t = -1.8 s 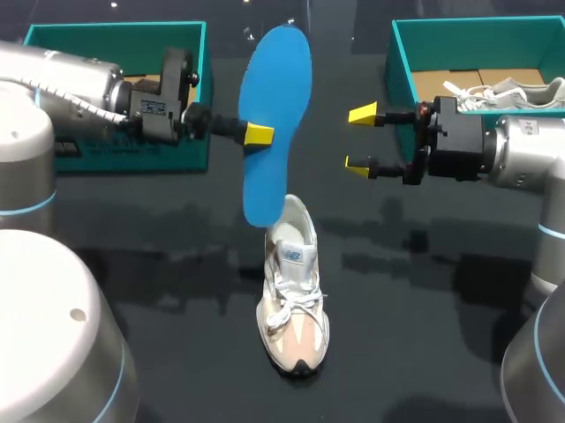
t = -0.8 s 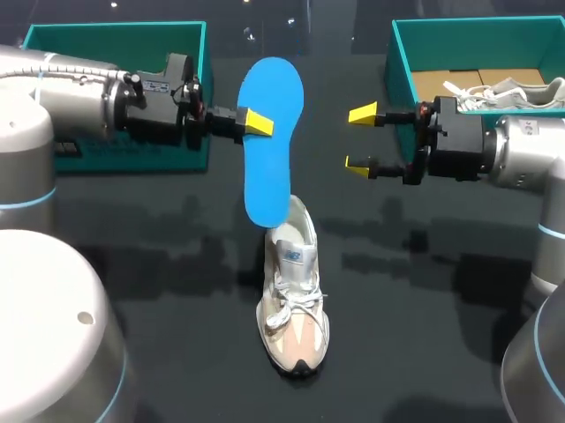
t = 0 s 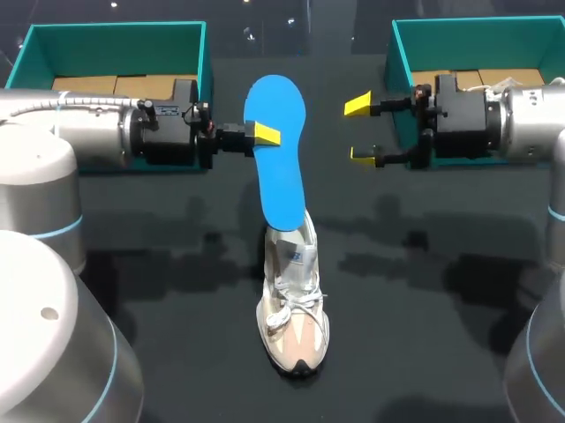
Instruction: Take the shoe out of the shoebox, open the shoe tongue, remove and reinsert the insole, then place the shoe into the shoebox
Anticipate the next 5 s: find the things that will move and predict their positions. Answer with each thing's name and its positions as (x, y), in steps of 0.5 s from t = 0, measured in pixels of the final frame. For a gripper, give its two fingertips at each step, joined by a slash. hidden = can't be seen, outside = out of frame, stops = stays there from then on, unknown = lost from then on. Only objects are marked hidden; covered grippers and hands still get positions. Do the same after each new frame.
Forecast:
robot's right gripper: (344, 111)/(349, 150) (327, 81)/(352, 121) (292, 63)/(333, 100) (251, 47)/(308, 76) (209, 47)/(276, 66) (186, 58)/(257, 66) (174, 63)/(246, 66) (187, 65)/(258, 75) (238, 83)/(305, 107) (276, 102)/(332, 134) (305, 120)/(351, 154)

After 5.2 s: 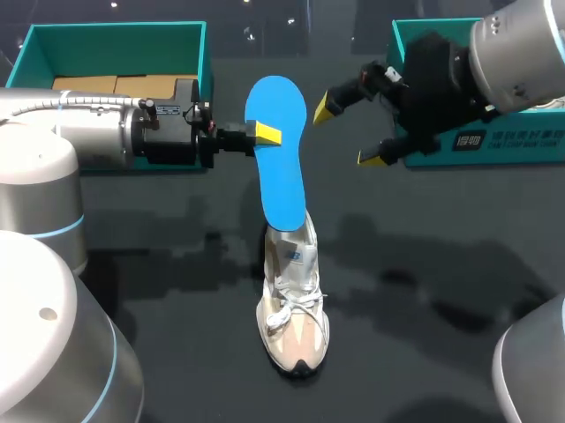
blue and black insole: (278, 150) (278, 150) (278, 150) (278, 146) (274, 123) (264, 94) (258, 86) (254, 92) (251, 97) (253, 115) (260, 128)
robot's left gripper: (280, 141)/(281, 139) (280, 141)/(281, 139) (280, 141)/(281, 139) (280, 141)/(281, 139) (275, 113)/(275, 111) (264, 93)/(264, 94) (262, 104)/(262, 106) (263, 109)/(263, 112) (257, 114)/(257, 117) (256, 125)/(256, 129) (260, 128)/(261, 131)
robot's right gripper: (315, 119)/(355, 155) (326, 118)/(348, 157) (340, 117)/(343, 162) (336, 118)/(335, 166) stops

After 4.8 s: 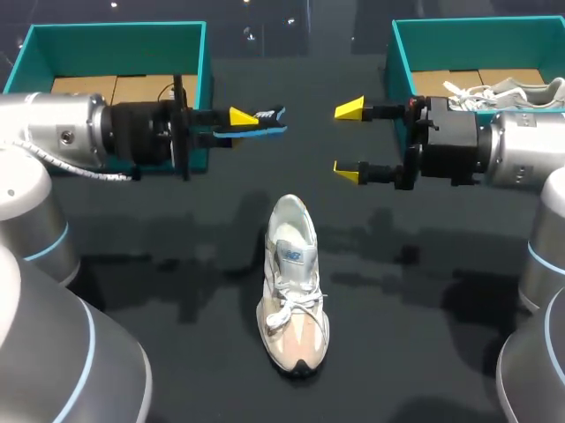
blue and black insole: (254, 126) (267, 131) (280, 136) (289, 136) (294, 135) (298, 134) (303, 133) (311, 135) (315, 129) stops
robot's left gripper: (257, 126)/(258, 130) (266, 129)/(266, 132) (283, 127)/(282, 130) (292, 130)/(292, 132) (296, 127)/(296, 129) (298, 127)/(298, 129) (284, 122)/(283, 141) (252, 114)/(240, 160) (250, 121)/(232, 170) (230, 146)/(206, 197) (230, 160)/(206, 212)
robot's right gripper: (334, 115)/(333, 162) (330, 120)/(330, 167) (312, 124)/(316, 169) (293, 135)/(296, 160) (282, 139)/(284, 155) (281, 145)/(281, 148) (288, 145)/(288, 148) (296, 150)/(296, 152) (301, 142)/(301, 144) (303, 146)/(303, 147) (305, 141)/(305, 142)

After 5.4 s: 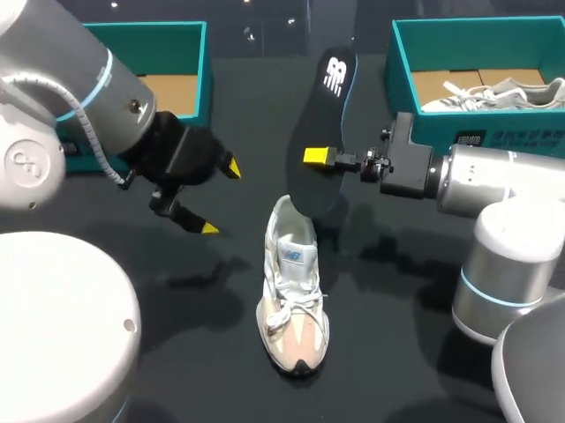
blue and black insole: (322, 137) (313, 138) (305, 141) (301, 144) (299, 148) (297, 152) (294, 152) (292, 156) (292, 161) (291, 166) (290, 173)
robot's left gripper: (234, 180)/(215, 229) (240, 193)/(230, 239) (242, 199)/(233, 243) (255, 211)/(247, 253) (259, 215)/(251, 256) stops
robot's right gripper: (304, 155)/(304, 156) (296, 159)/(296, 160) (289, 163)/(289, 164) (281, 167)/(281, 167) (277, 171)/(277, 171) (280, 173)/(280, 173) (278, 174)/(278, 174) (277, 181)/(277, 181) (278, 183)/(278, 183) (277, 192)/(277, 191) (276, 199)/(276, 199)

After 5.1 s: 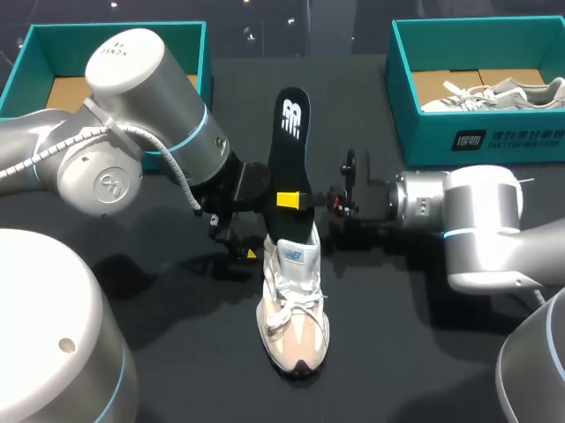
blue and black insole: (290, 174) (289, 186) (288, 199) (289, 208) (290, 210) (289, 206) (290, 203) (290, 201) (290, 200) (290, 201) (290, 217)
robot's right gripper: (276, 200)/(276, 200) (276, 212)/(276, 211) (275, 227)/(275, 226) (276, 234)/(276, 234) (273, 238)/(274, 238) (272, 238)/(272, 236) (273, 231)/(274, 229) (275, 225)/(275, 223) (275, 214)/(276, 212) (276, 206)/(276, 205) (277, 221)/(278, 221)

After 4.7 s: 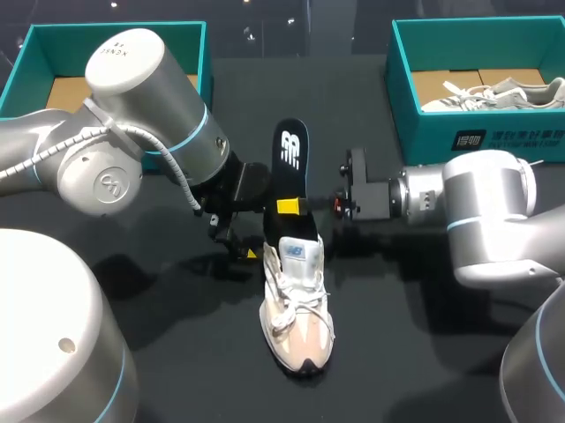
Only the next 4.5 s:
blue and black insole: (290, 202) (290, 226) (291, 233) (292, 232) (293, 233) (294, 251) (295, 255) (295, 256) (296, 272) (298, 274)
robot's right gripper: (277, 208)/(277, 207) (277, 235)/(277, 234) (273, 239)/(275, 237) (273, 221)/(276, 218) (283, 211)/(285, 209) (281, 234)/(281, 234) (277, 230)/(281, 229) (283, 214)/(285, 212) (280, 231)/(280, 230) (279, 233)/(282, 231)

